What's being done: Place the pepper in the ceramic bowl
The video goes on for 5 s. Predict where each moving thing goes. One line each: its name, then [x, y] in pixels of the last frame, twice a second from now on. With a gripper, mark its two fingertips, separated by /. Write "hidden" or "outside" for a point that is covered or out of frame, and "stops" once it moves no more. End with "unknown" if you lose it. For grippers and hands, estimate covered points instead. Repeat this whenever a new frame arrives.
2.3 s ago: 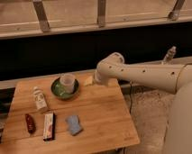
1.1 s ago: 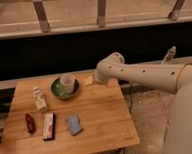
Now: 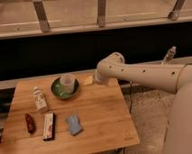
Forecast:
robot's right gripper: [85, 85]/[104, 85] [75, 87]/[93, 84] [55, 98]/[74, 90] [59, 99]/[77, 92] [55, 105]/[72, 96] [37, 110]/[54, 98] [35, 111]/[51, 99] [30, 117]/[48, 104] [25, 120]/[43, 105] [22, 124]/[41, 107] [23, 127]/[42, 112]

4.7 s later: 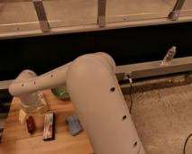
dark red pepper: [30, 124] [30, 124] [30, 124] [30, 124] [30, 124] [30, 124] [30, 123] [29, 123] [35, 115] [44, 106] [50, 102]
robot's right gripper: [23, 125]/[42, 109] [23, 127]/[42, 112] [20, 129]/[39, 113] [13, 134]/[33, 117] [18, 134]/[36, 118] [24, 130]/[34, 121] [28, 126]/[29, 125] [28, 127]/[29, 126] [34, 116]/[35, 116] [44, 108]/[45, 107] [49, 104]/[50, 103]

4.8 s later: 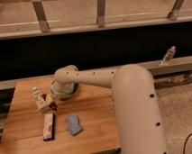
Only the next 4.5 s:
dark red pepper: [50, 102] [50, 101] [52, 99] [56, 92] [57, 86] [56, 87] [56, 87] [56, 87] [61, 87] [63, 87]
translucent plastic cup: [68, 83] [68, 83] [68, 83] [68, 83] [69, 81] [68, 80] [68, 80] [68, 80] [70, 79] [71, 79]
robot's right gripper: [49, 103]/[50, 103] [49, 104]/[50, 104] [50, 100]/[51, 99] [58, 94]/[59, 93] [59, 87]/[60, 86] [56, 88]/[57, 88] [55, 91]/[59, 87] [50, 93]/[64, 84] stops

